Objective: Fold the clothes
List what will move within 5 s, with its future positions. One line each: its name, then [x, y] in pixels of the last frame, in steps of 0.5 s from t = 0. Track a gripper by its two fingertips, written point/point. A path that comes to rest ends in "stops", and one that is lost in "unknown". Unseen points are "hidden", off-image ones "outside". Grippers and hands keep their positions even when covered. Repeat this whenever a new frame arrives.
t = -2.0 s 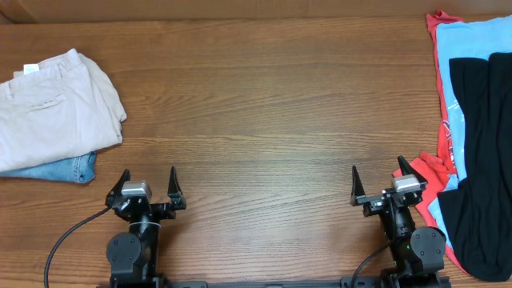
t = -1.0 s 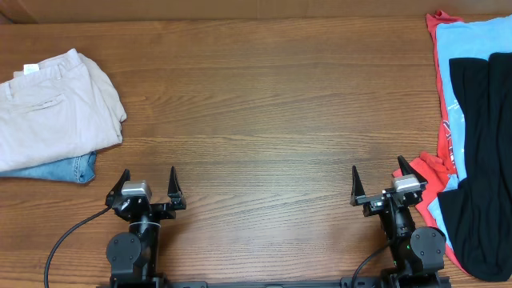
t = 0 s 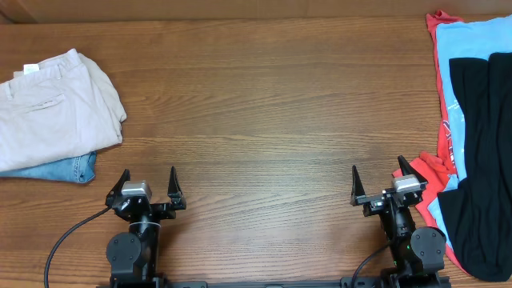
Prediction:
black t-shirt: [485, 166] [485, 166] [485, 166] [485, 166] [485, 166] [485, 166] [485, 166] [485, 166] [485, 162] [485, 158] [476, 147]
robot's left gripper: [129, 172]/[171, 167] [130, 172]/[172, 168] [118, 169]/[163, 164] [121, 162]/[167, 157] stops
robot's right gripper: [354, 168]/[398, 158] [360, 164]/[403, 159] [367, 152]/[412, 150] [363, 127]/[408, 126] [427, 147]/[461, 173] [455, 182]/[473, 213] [459, 188]/[469, 209] [454, 186]/[462, 206] [458, 196]/[458, 196] [454, 194]/[454, 194] [469, 137]/[469, 137]

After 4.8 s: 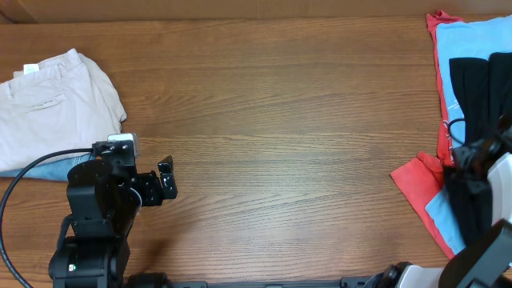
black t-shirt: [485, 155] [462, 134] [420, 124] [397, 121] [394, 124] [394, 126] [394, 126] [399, 123] [360, 90] [325, 92] [293, 106]
light blue t-shirt: [477, 133] [477, 133] [467, 129] [455, 132] [449, 135] stops
red t-shirt: [466, 150] [466, 150] [451, 149] [437, 150] [432, 150] stops
robot's left gripper: [123, 164]/[169, 159] [123, 164]/[169, 159] [123, 165]/[169, 160] [124, 164]/[170, 159] [159, 141]/[198, 142] [237, 134]/[268, 140] [264, 135]/[285, 136] [276, 131]/[276, 131] [249, 47]/[249, 47] [194, 66]/[194, 66] [163, 75]/[163, 75]
robot's right gripper: [465, 168]/[465, 168] [409, 99]/[409, 99] [294, 108]/[295, 108] [246, 97]/[268, 91] [352, 88]/[392, 101] [394, 105]/[432, 127] [394, 106]/[432, 128] [394, 108]/[432, 131] [398, 116]/[436, 139] [393, 119]/[428, 141] [409, 141]/[418, 147]

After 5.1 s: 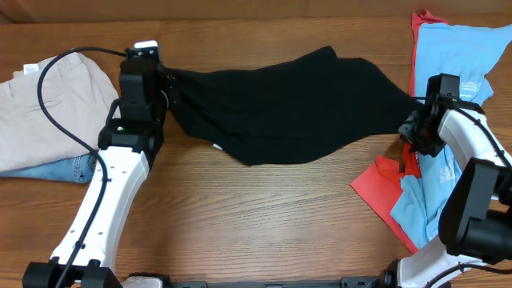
light blue t-shirt: [448, 136] [456, 134] [464, 132] [470, 132] stops
red t-shirt: [432, 150] [439, 150] [447, 149] [454, 149] stops
robot's left gripper: [157, 77]/[158, 77] [151, 78]/[151, 78] [150, 79]/[151, 79] [150, 79]/[153, 78] [155, 82]/[158, 82] [153, 82]/[156, 82] [153, 85]/[157, 84] [157, 92]/[157, 92] [216, 131]/[225, 131] [267, 146]/[284, 146] [288, 153]/[288, 153]
robot's right gripper: [409, 139]/[417, 145] [425, 140]/[433, 146] [467, 143]/[475, 153] [430, 89]/[448, 102] [335, 87]/[355, 90] [314, 92]/[328, 92] [321, 100]/[322, 100] [338, 107]/[338, 107] [354, 96]/[354, 96] stops

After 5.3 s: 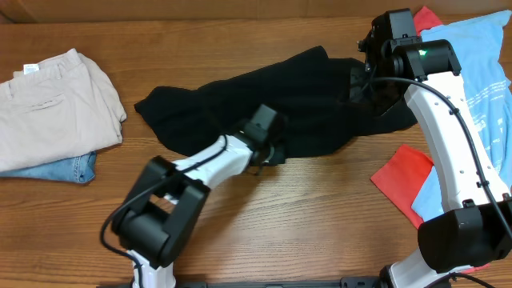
black t-shirt: [277, 109] [269, 114] [236, 120] [232, 121] [231, 121] [229, 121] [228, 122] [223, 120] [220, 115] [227, 101] [234, 107]
robot's left gripper: [273, 153]/[273, 153] [172, 137]/[172, 137] [110, 129]/[128, 120] [178, 186]/[198, 180] [199, 188]/[214, 186] [200, 192]/[200, 192] [198, 167]/[198, 167] [196, 169]/[196, 169] [183, 184]/[183, 184] [172, 143]/[172, 143] [177, 123]/[178, 124]
robot's right gripper: [354, 98]/[354, 98] [345, 98]/[366, 99] [345, 98]/[367, 99] [345, 98]/[367, 99] [345, 100]/[368, 101] [347, 115]/[370, 117] [334, 175]/[355, 178] [335, 179]/[344, 181] [353, 114]/[353, 114] [383, 89]/[383, 89] [389, 89]/[389, 89]

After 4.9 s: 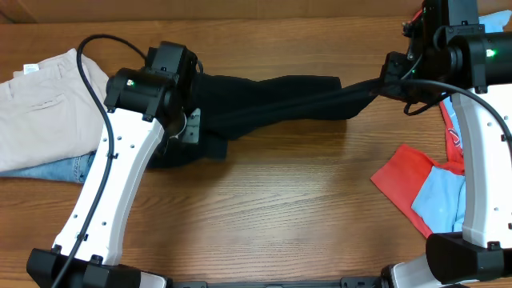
black t-shirt: [234, 106] [234, 108] [237, 111] [246, 112] [246, 112] [246, 112] [246, 112] [246, 112] [240, 86] [233, 104] [251, 141]
robot's left gripper: [176, 133]/[176, 133] [190, 116]/[190, 116] [192, 117]/[202, 120] [199, 109]/[212, 112] [221, 145]/[246, 143] [234, 144]/[254, 142] [238, 135]/[247, 134] [231, 132]/[232, 132] [152, 48]/[153, 48] [51, 77]/[51, 77] [74, 57]/[74, 57]
robot's right gripper: [387, 89]/[387, 89] [394, 98]/[394, 98] [399, 102]/[400, 102] [398, 110]/[398, 110] [398, 108]/[398, 108] [398, 108]/[399, 108] [398, 108]/[399, 108] [398, 108]/[399, 108] [408, 91]/[409, 91] [455, 84]/[455, 84] [455, 74]/[455, 74]

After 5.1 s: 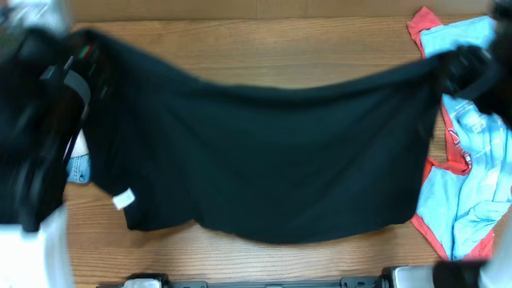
black t-shirt: [256, 149] [256, 64] [268, 68] [278, 76] [275, 95] [267, 112] [261, 117] stops
robot's left gripper: [96, 34]/[96, 34] outside [123, 1]/[123, 1] [196, 122]/[196, 122] [179, 164]/[179, 164] [170, 202]/[171, 202] [150, 202]/[151, 202] [159, 153]/[159, 153] [166, 134]/[166, 134] [167, 127]/[167, 127] [168, 125]/[168, 125]
robot's right gripper: [438, 59]/[438, 59] outside [437, 23]/[438, 23] [392, 116]/[392, 116] [387, 158]/[387, 158] [392, 175]/[392, 175] [398, 180]/[398, 180] [396, 142]/[396, 143] [387, 139]/[387, 139] [385, 125]/[386, 126] [364, 110]/[383, 116]

